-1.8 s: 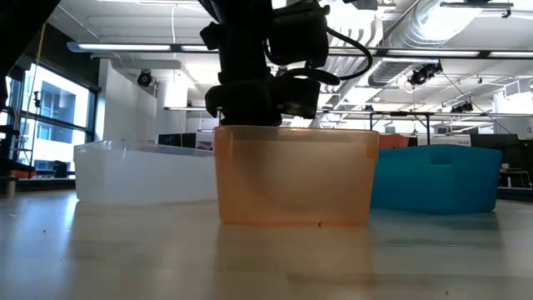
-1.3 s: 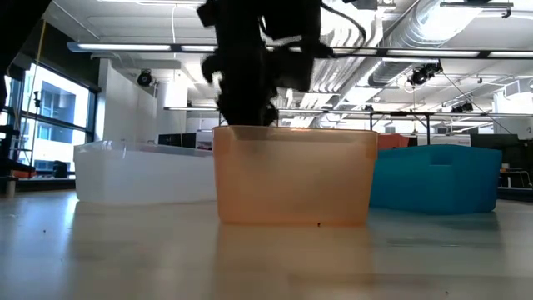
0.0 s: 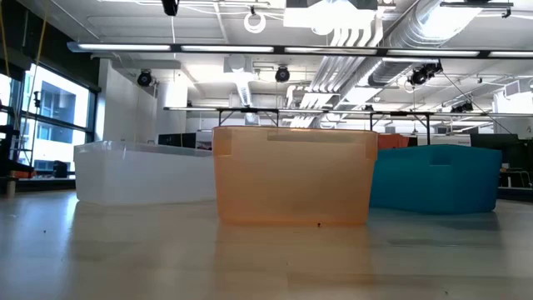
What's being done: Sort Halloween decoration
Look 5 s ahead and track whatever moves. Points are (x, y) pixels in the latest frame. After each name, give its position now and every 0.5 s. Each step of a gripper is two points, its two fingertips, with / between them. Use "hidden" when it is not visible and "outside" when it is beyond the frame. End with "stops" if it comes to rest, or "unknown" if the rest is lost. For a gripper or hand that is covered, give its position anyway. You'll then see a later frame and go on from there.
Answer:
robot's left gripper: outside outside outside outside outside (213, 6)/outside stops
robot's right gripper: outside (318, 28)/(336, 45) (365, 134)/(384, 132) (376, 176)/(396, 176) (380, 193)/(401, 193) (385, 195)/(406, 194) (393, 195)/(414, 193) (402, 200)/(407, 200) (389, 170)/(389, 170) (339, 48)/(339, 48) (355, 110)/(357, 111)

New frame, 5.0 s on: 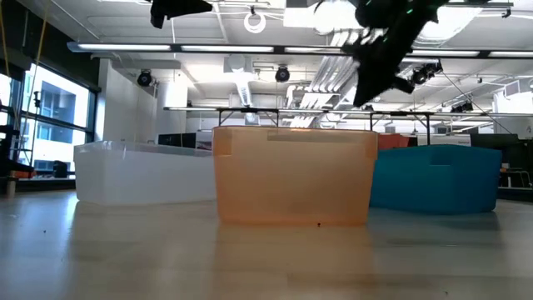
robot's left gripper: (213, 7)/outside (213, 6)/outside (213, 6)/outside (213, 6)/outside (213, 6)/outside outside outside outside outside outside outside
robot's right gripper: (355, 110)/(357, 111) (344, 175)/(362, 176) (344, 192)/(362, 192) (355, 190)/(357, 190) (330, 78)/(330, 78) outside outside outside (276, 138)/(276, 138) (287, 192)/(286, 192) (287, 191)/(281, 191)

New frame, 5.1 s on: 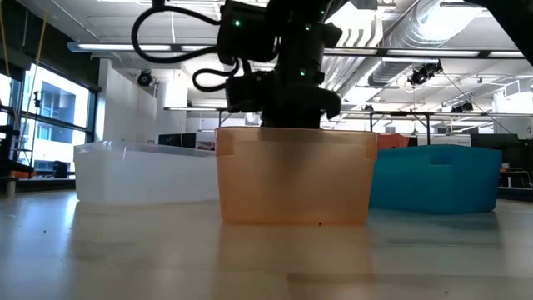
robot's left gripper: outside outside outside outside (149, 103)/(162, 102) (128, 162)/(144, 160) (127, 181)/(142, 179) (129, 184)/(144, 183) (124, 184)/(140, 184) (128, 189)/(144, 188) (132, 187)/(133, 187)
robot's right gripper: (284, 185)/(277, 186) (299, 95)/(285, 109) (319, 42)/(320, 60) outside/(288, 1) (289, 3)/(294, 23) (290, 6)/(295, 26) (286, 23)/(293, 42) (280, 35)/(287, 54) stops

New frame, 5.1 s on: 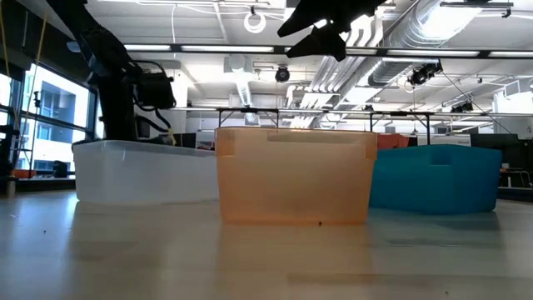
robot's left gripper: (131, 182)/(132, 182) (155, 128)/(155, 128) outside outside outside (311, 82)/(311, 82) (300, 169)/(300, 169) (293, 187)/(293, 186) (283, 149)/(285, 139) (268, 29)/(271, 14) (248, 4)/outside
robot's right gripper: (280, 36)/(288, 55) (279, 35)/(287, 54) outside/(270, 17) outside outside outside outside/(341, 13) outside/(342, 13) (341, 3)/(343, 17) (342, 3)/(344, 18) outside/(317, 14)

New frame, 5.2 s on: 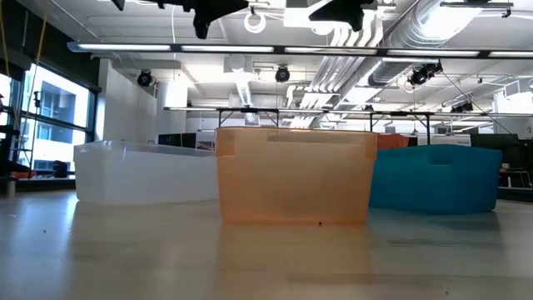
robot's left gripper: (248, 3)/outside outside outside outside (213, 3)/outside stops
robot's right gripper: outside/(309, 19) (290, 51)/(301, 71) (285, 168)/(296, 171) (292, 188)/(292, 188) (299, 192)/(299, 192) (311, 164)/(311, 164) (306, 144)/(308, 145) (304, 175)/(317, 179) (303, 195)/(318, 196) (315, 199)/(321, 199) (311, 160)/(311, 160)

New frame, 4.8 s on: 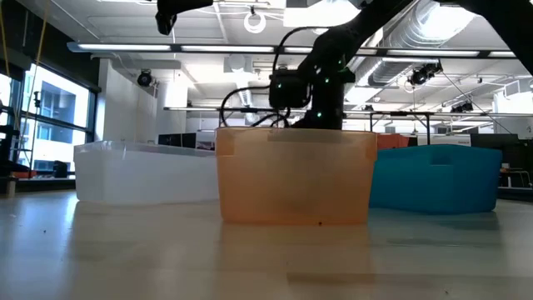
robot's right gripper: (321, 189)/(321, 189) (292, 98)/(292, 98) outside outside outside outside (244, 40)/(244, 40) (295, 161)/(295, 161) (292, 175)/(292, 175) (276, 130)/(276, 144) (336, 76)/(340, 84)

